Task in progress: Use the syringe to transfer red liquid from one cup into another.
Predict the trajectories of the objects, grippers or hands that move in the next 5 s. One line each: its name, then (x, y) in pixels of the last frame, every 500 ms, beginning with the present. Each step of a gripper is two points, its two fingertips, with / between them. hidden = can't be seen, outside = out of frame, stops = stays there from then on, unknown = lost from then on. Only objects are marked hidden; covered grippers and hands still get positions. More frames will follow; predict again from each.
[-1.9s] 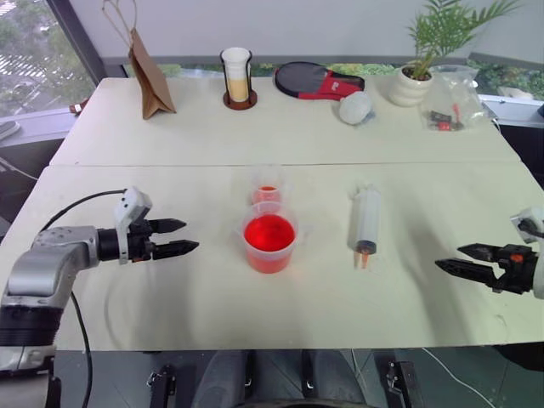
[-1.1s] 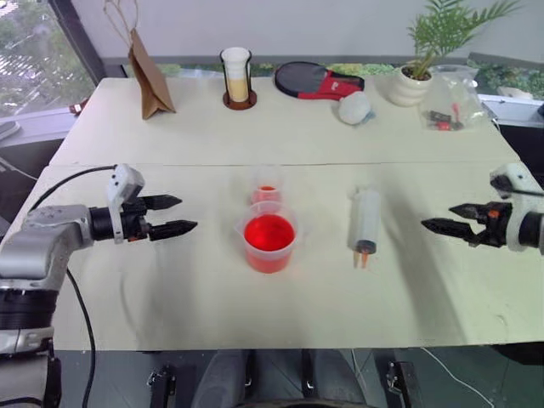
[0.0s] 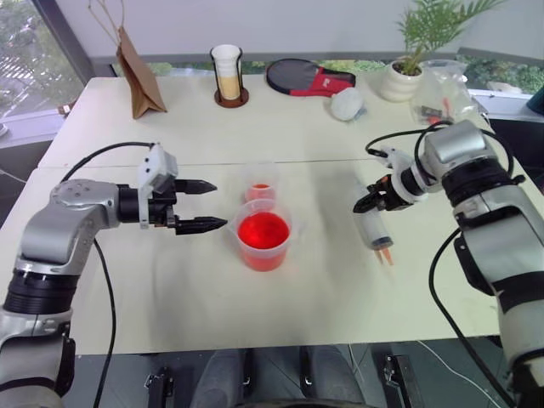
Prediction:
clear syringe with orange tip: (371, 219) (362, 153) (299, 104) (281, 154) (273, 173) (271, 176) (272, 176) (274, 175) (274, 176) (286, 124) (299, 72)
left gripper: (228, 222)/(218, 188) (221, 202)/(208, 171) (224, 161)/(212, 129) (242, 129)/(235, 87) (271, 118)/(266, 71) (275, 130)/(277, 99) (276, 127)/(278, 103) (276, 125)/(280, 107) (275, 122)/(274, 100) (251, 134)/(246, 115) (228, 147)/(218, 129)
right gripper: (353, 211)/(366, 190) (348, 145)/(361, 136) (281, 107)/(304, 99) (265, 159)/(285, 144) (256, 179)/(275, 161) (255, 181)/(274, 164) (256, 184)/(275, 167) (257, 188)/(276, 171) (258, 193)/(276, 175) (272, 124)/(294, 111) (287, 55)/(311, 47)

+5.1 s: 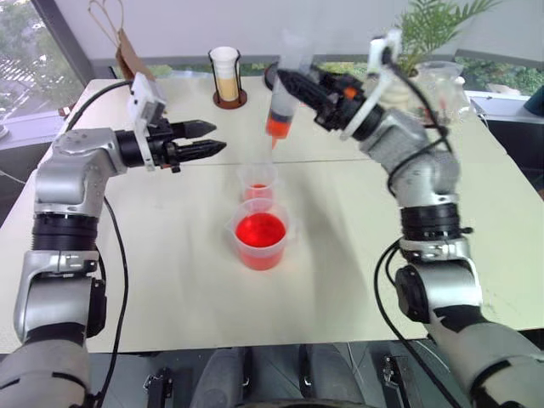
clear syringe with orange tip: (289, 81) (265, 104) (262, 112) (262, 119) (256, 121) (255, 123) (254, 126) (253, 131) (253, 130) (254, 132) (258, 98)
left gripper: (227, 145)/(217, 127) (221, 77)/(208, 56) (251, 48)/(241, 29) (262, 57)/(257, 46) (253, 60)/(241, 32) (253, 70)/(242, 38) (256, 73)/(251, 50) (254, 82)/(251, 71) (253, 86)/(250, 78) (252, 92)/(249, 82) (229, 104)/(219, 84)
right gripper: (276, 71)/(298, 63) (250, 109)/(269, 97) (248, 121)/(266, 107) (248, 131)/(267, 117) (242, 134)/(260, 118) (241, 135)/(259, 118) (241, 138)/(258, 121) (241, 141)/(258, 124) (239, 136)/(257, 120) (240, 136)/(258, 120) (243, 99)/(264, 83)

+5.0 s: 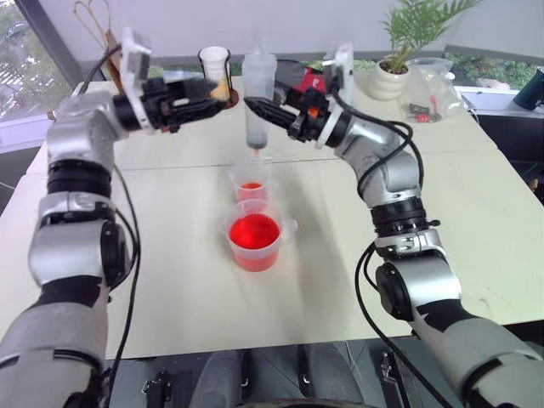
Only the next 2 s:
clear syringe with orange tip: (258, 98) (364, 72) (389, 209) (376, 215) (378, 217)
left gripper: (229, 104)/(219, 84) (218, 173)/(211, 154) (233, 218)/(226, 199) (223, 211)/(214, 194) (201, 217)/(188, 203)
right gripper: (243, 99)/(264, 83) (357, 54)/(375, 53) (377, 197)/(394, 187) (379, 201)/(404, 212) (428, 205)/(446, 205)

